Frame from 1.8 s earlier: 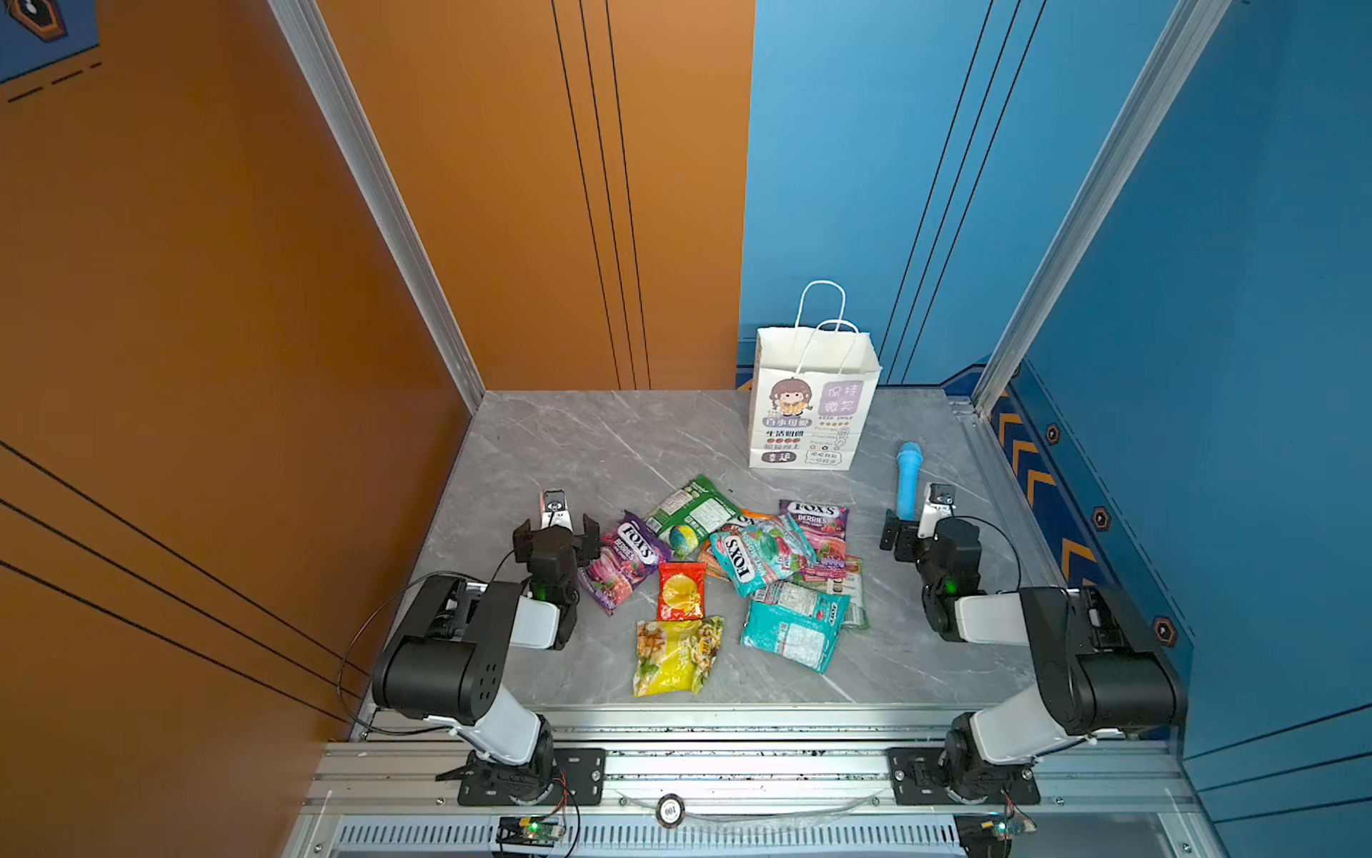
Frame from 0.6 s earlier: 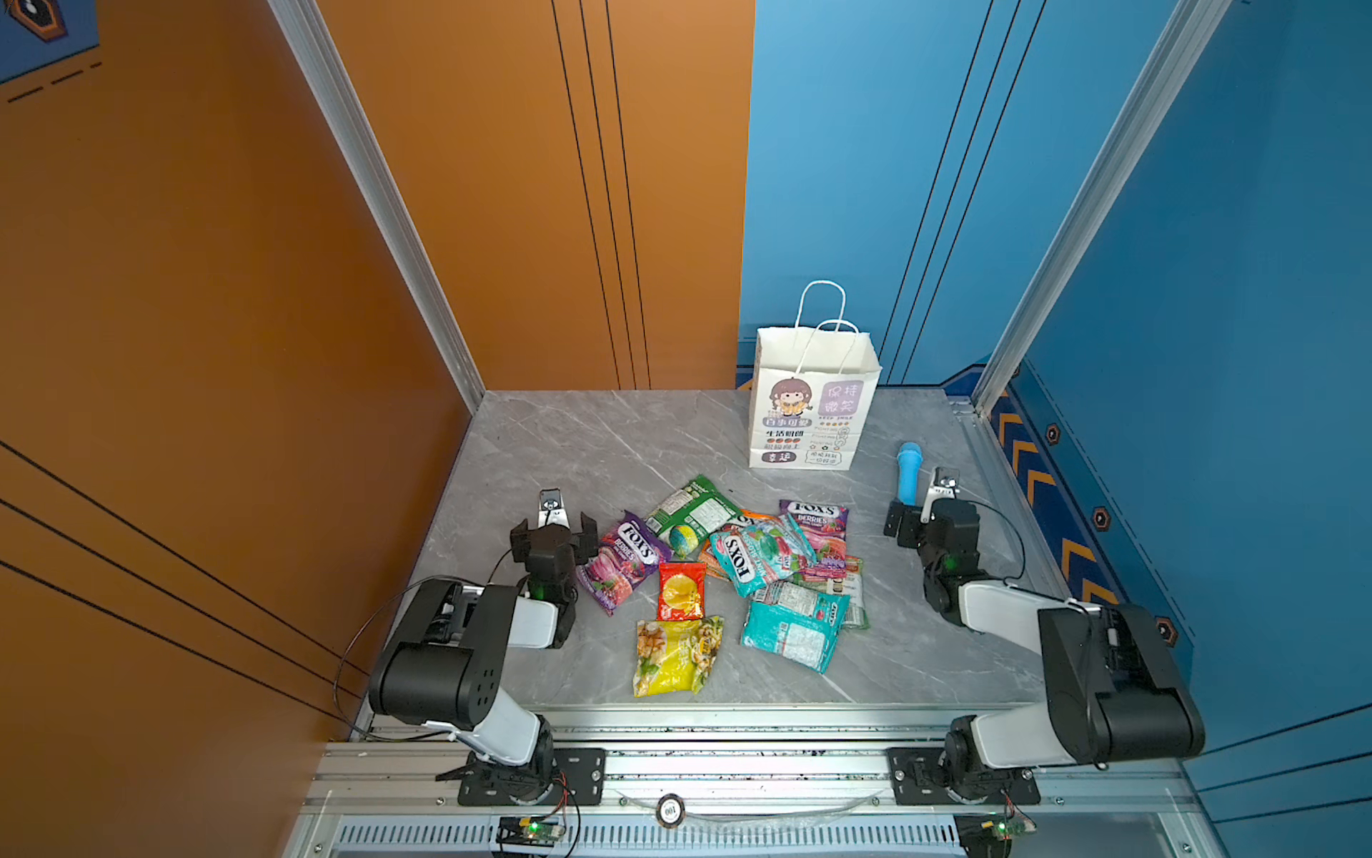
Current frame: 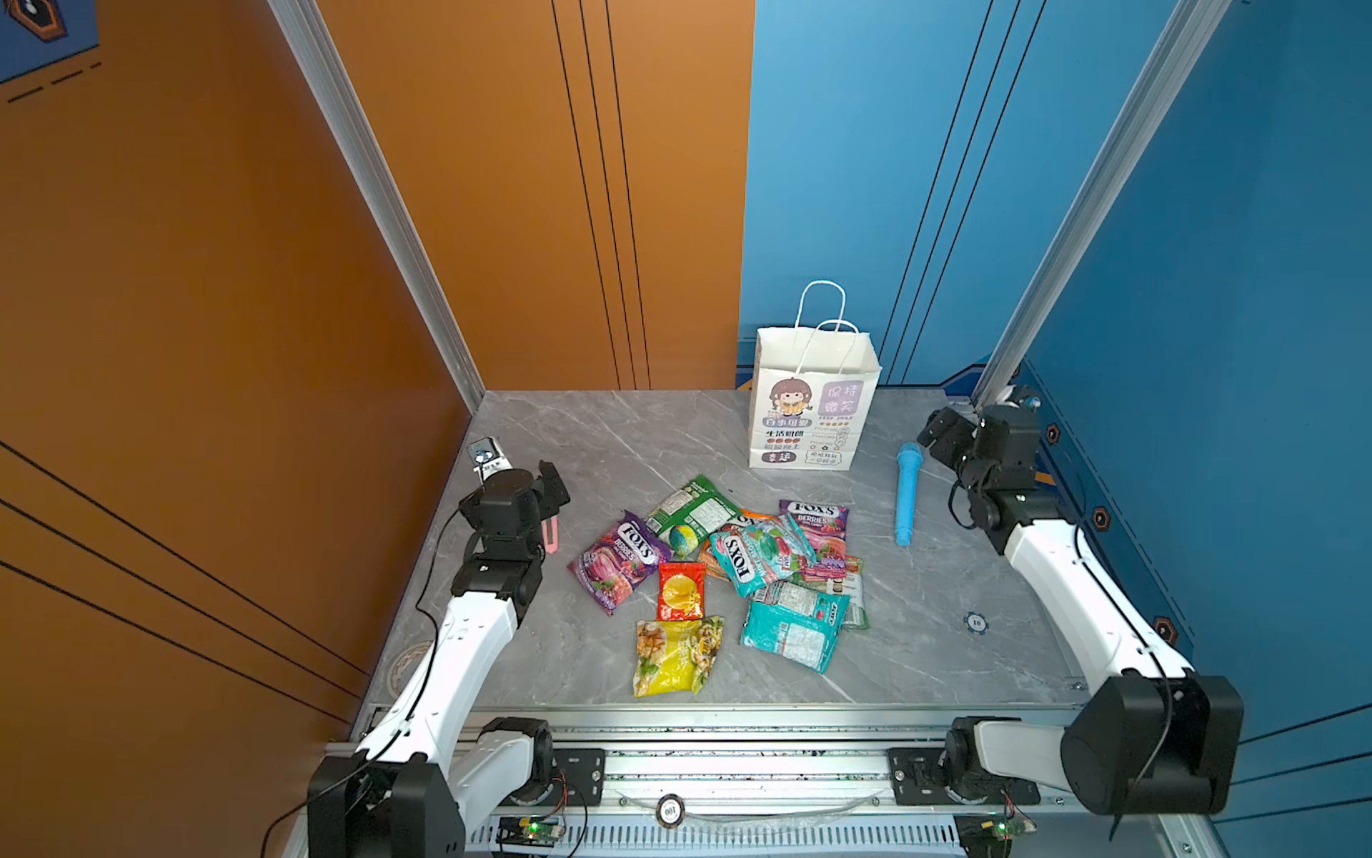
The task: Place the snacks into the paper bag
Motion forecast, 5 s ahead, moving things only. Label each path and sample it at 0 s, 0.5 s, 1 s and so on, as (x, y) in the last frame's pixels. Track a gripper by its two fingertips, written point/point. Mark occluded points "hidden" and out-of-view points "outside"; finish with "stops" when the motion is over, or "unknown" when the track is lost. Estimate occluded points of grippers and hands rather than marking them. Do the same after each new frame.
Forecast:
white paper bag: (812, 397) (812, 397) (811, 397) (797, 398) (759, 403) (717, 410) (711, 411) (705, 413) (697, 417) (696, 413) (680, 419)
robot's left gripper: (492, 490)/(545, 467) (518, 484)/(568, 462) (519, 487)/(568, 464) (519, 481)/(564, 454) (566, 435)/(603, 410) (608, 381)/(652, 372) (631, 342)/(673, 354) (645, 339)/(679, 360) (645, 349)/(674, 367) (652, 356)/(665, 364) (630, 367)/(639, 372)
robot's right gripper: (934, 415)/(978, 444) (900, 349)/(934, 368) (867, 360)/(894, 374) (848, 364)/(867, 372) (791, 384)/(808, 388) (753, 396)/(772, 398) (749, 398)/(767, 400) (739, 402)/(757, 403) (736, 413)/(755, 415) (737, 398)/(763, 401) (787, 377)/(815, 390)

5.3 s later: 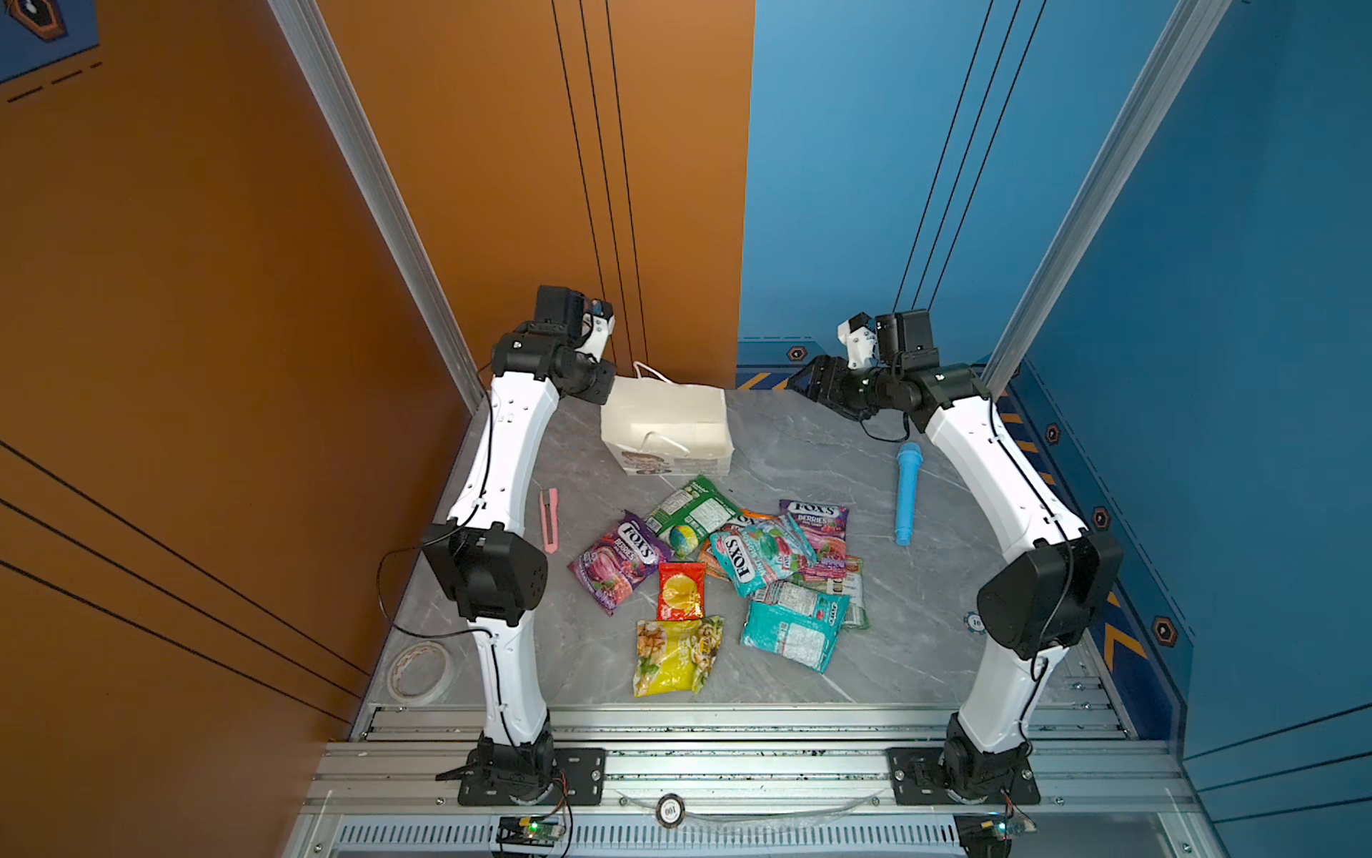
white paper bag: (667, 425) (669, 448) (686, 453) stops
robot's left gripper: (595, 376)/(606, 380) (579, 392)/(612, 401) (577, 401)/(621, 411) (540, 386)/(597, 388) (525, 396)/(583, 393) (512, 407)/(570, 402) (516, 407)/(574, 407) (584, 425)/(629, 458) (632, 437)/(654, 482) (655, 464)/(666, 498) (642, 454)/(653, 480)
robot's right gripper: (790, 383)/(818, 398) (786, 399)/(814, 414) (736, 457)/(770, 463) (698, 517)/(736, 516) (668, 517)/(708, 518) (685, 498)/(708, 500) (707, 485)/(711, 485) (725, 440)/(728, 441) (723, 450)/(726, 451) stops

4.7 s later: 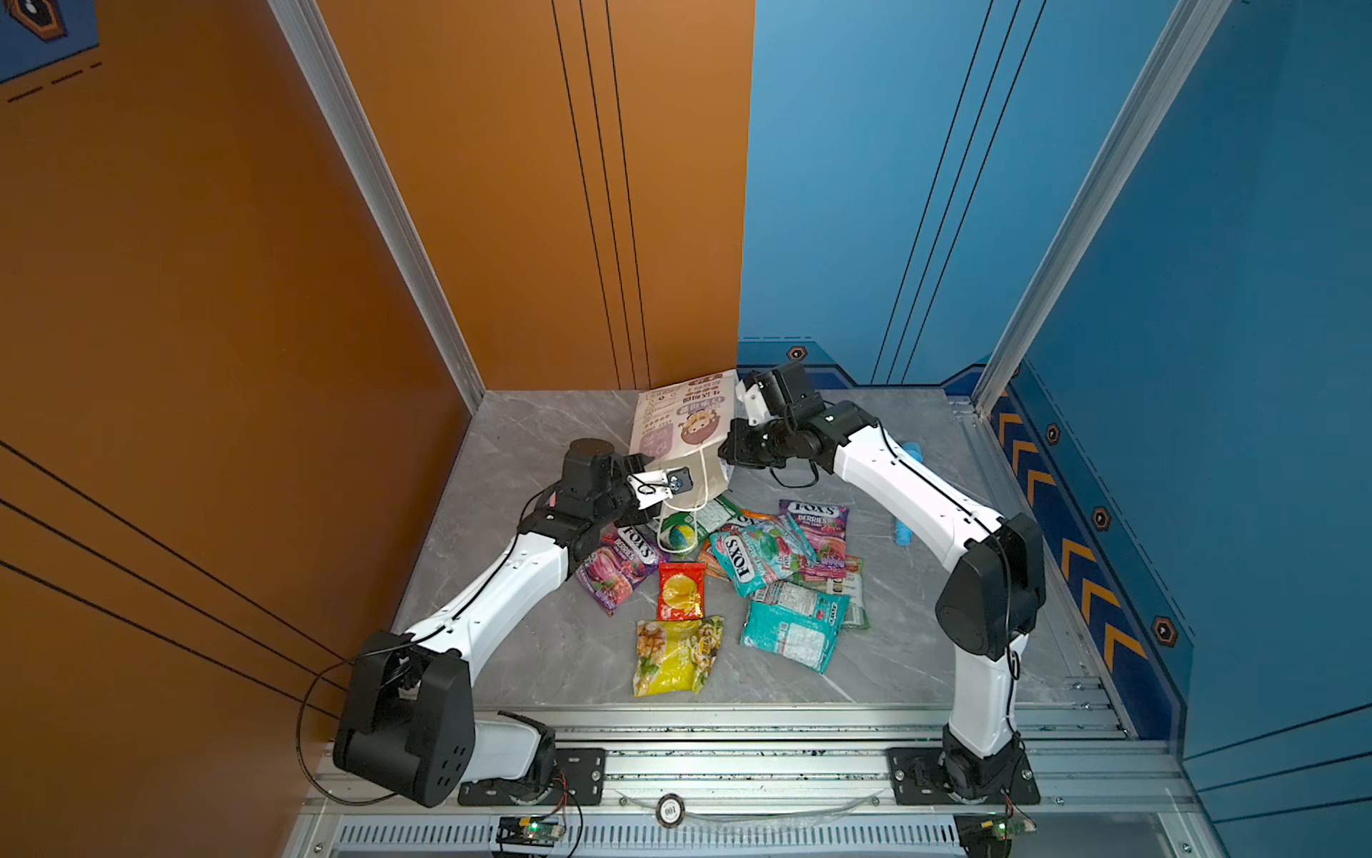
white paper bag: (684, 444) (686, 444) (683, 446) (686, 450) (682, 434) (655, 426) (629, 426) (626, 429) (616, 432) stops
purple Fox's candy packet: (620, 560) (620, 560) (620, 560) (620, 560) (620, 560) (620, 560) (620, 560) (620, 560) (620, 560) (620, 560) (655, 544)
green snack packet: (695, 521) (695, 521) (695, 521) (695, 521) (695, 520) (694, 518) (692, 517) (692, 517) (692, 517) (692, 517) (707, 495)
robot's left gripper: (652, 461)/(662, 491) (643, 450)/(654, 477) (645, 438)/(652, 452) (649, 426)/(649, 427) (641, 386)/(641, 386) (608, 379)/(608, 379) (573, 402)/(573, 402) (571, 425)/(571, 425) stops
robot's right gripper: (720, 453)/(723, 453) (718, 453)/(721, 454) (714, 455)/(718, 456) (710, 441)/(732, 449) (767, 414)/(791, 426) (745, 464)/(770, 474) (704, 532)/(728, 536) (713, 615)/(740, 619) (669, 548)/(688, 550) (659, 545)/(672, 545) (695, 545)/(696, 545)

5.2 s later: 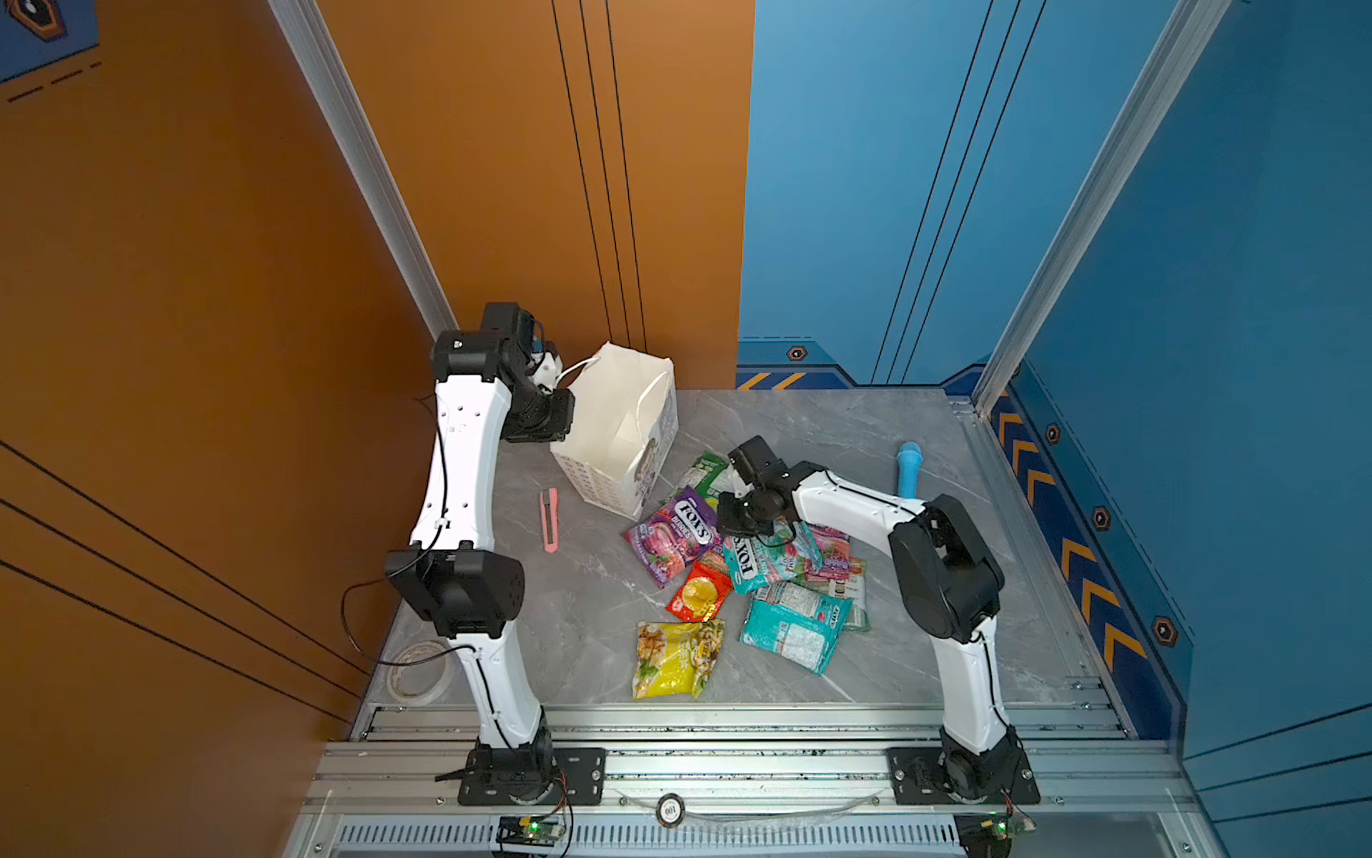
white paper bag: (615, 429) (614, 460) (610, 474) stops
purple Fox's candy packet: (673, 536) (707, 501) (723, 479) (729, 465) (738, 453) (743, 430) (737, 399) (721, 361) (705, 324) (681, 312) (673, 300)
green snack packet: (714, 485) (720, 466) stops
robot's left gripper: (566, 433)/(566, 433) (565, 459)/(566, 459) (565, 464)/(576, 462) (545, 469)/(597, 460) (532, 446)/(589, 438) (506, 424)/(567, 421) (502, 431)/(543, 420) (527, 463)/(565, 456) (539, 458)/(561, 455) (560, 456)/(561, 456) (568, 452)/(568, 452)
robot's right gripper: (721, 529)/(721, 529) (738, 489)/(739, 489) (734, 449)/(735, 449) (738, 441)/(738, 441) (747, 430)/(748, 430) (752, 425)/(752, 425) (735, 367)/(735, 367) (709, 332)/(710, 332) (702, 292)/(703, 292) (663, 276)/(663, 276) (657, 263)/(658, 263)

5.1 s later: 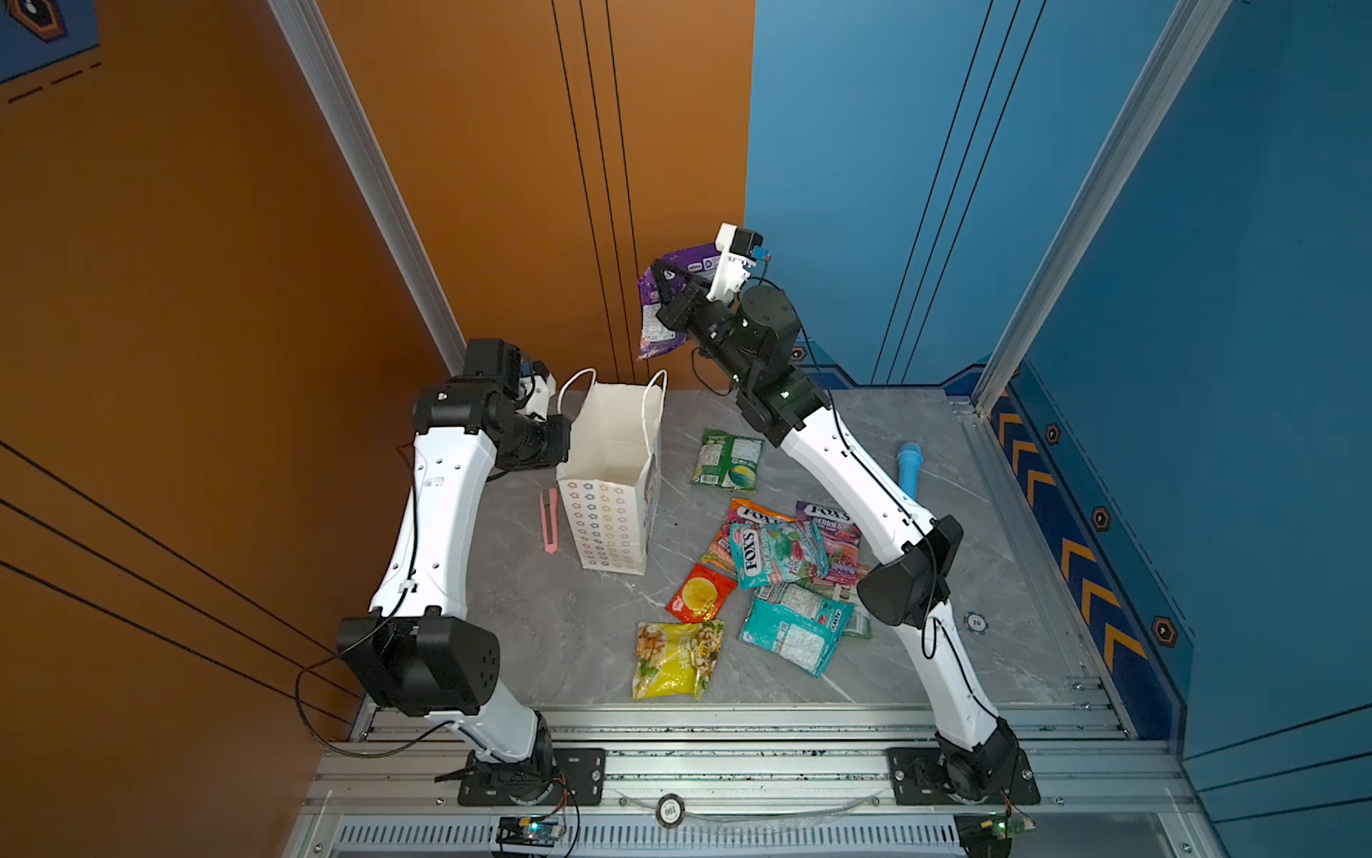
purple Fox's candy packet: (673, 298) (609, 348) (615, 374) (621, 411) (629, 425) (630, 442) hidden hidden hidden hidden hidden
robot's right gripper: (653, 264)/(654, 264) (596, 320)/(597, 320) (603, 347)/(604, 347) (606, 384)/(607, 384) (619, 411)/(620, 411) (623, 423)/(626, 422) (614, 406)/(637, 401) (751, 407)/(774, 410) (804, 514)/(826, 523) (822, 536)/(837, 544) (818, 545)/(830, 551)

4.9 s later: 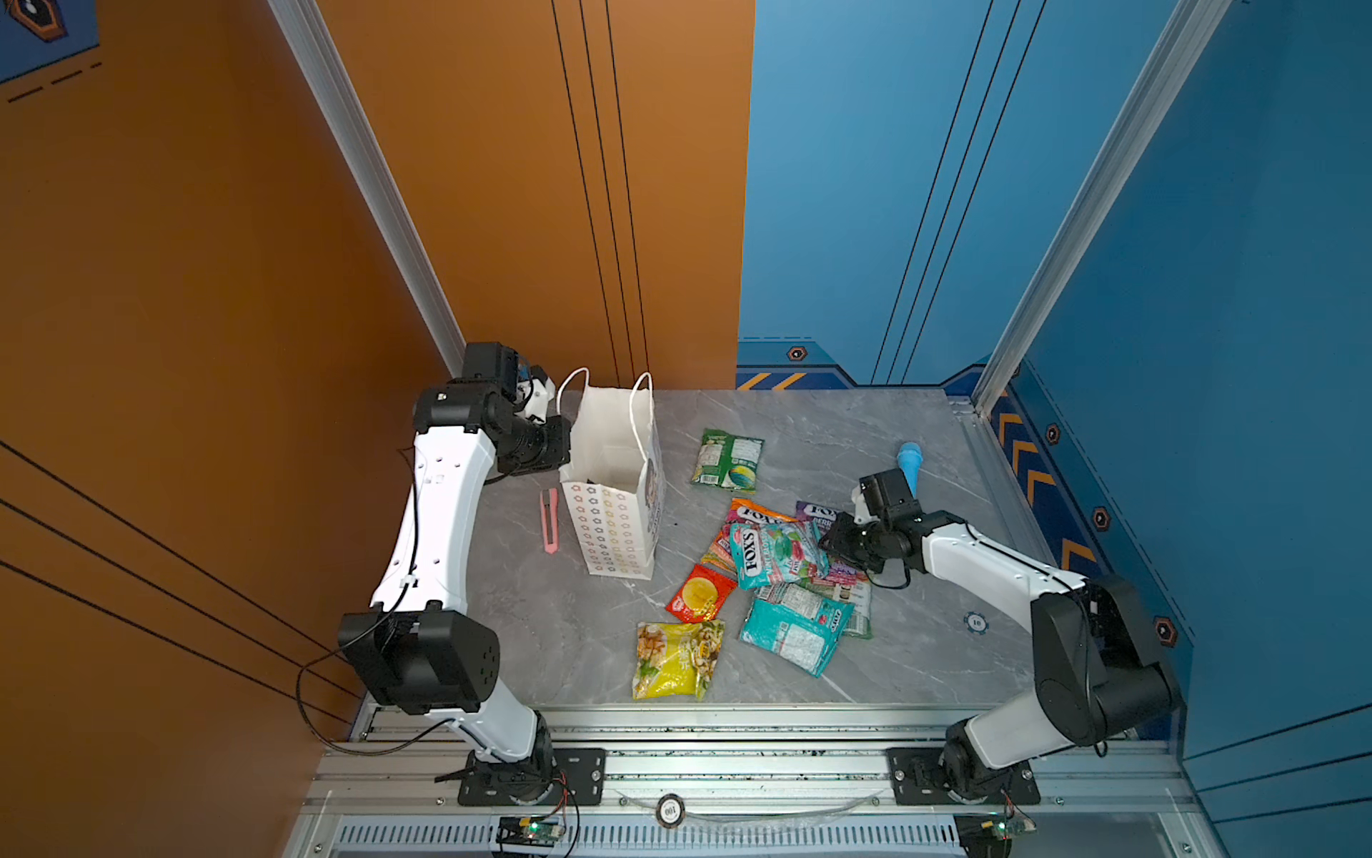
teal Fox's candy packet: (778, 553) (775, 552) (772, 551) (771, 551) (770, 551) (762, 540) (764, 513) (745, 459) (723, 414) (704, 378) (688, 350)
robot's right gripper: (820, 545)/(831, 551) (818, 546)/(819, 547) (812, 520)/(812, 521) (811, 519)/(823, 525) (812, 548)/(823, 554) (811, 545)/(811, 546) (770, 481)/(771, 481) (738, 424)/(739, 424) (720, 376)/(721, 376) (701, 330)/(701, 330) (677, 316)/(678, 316)

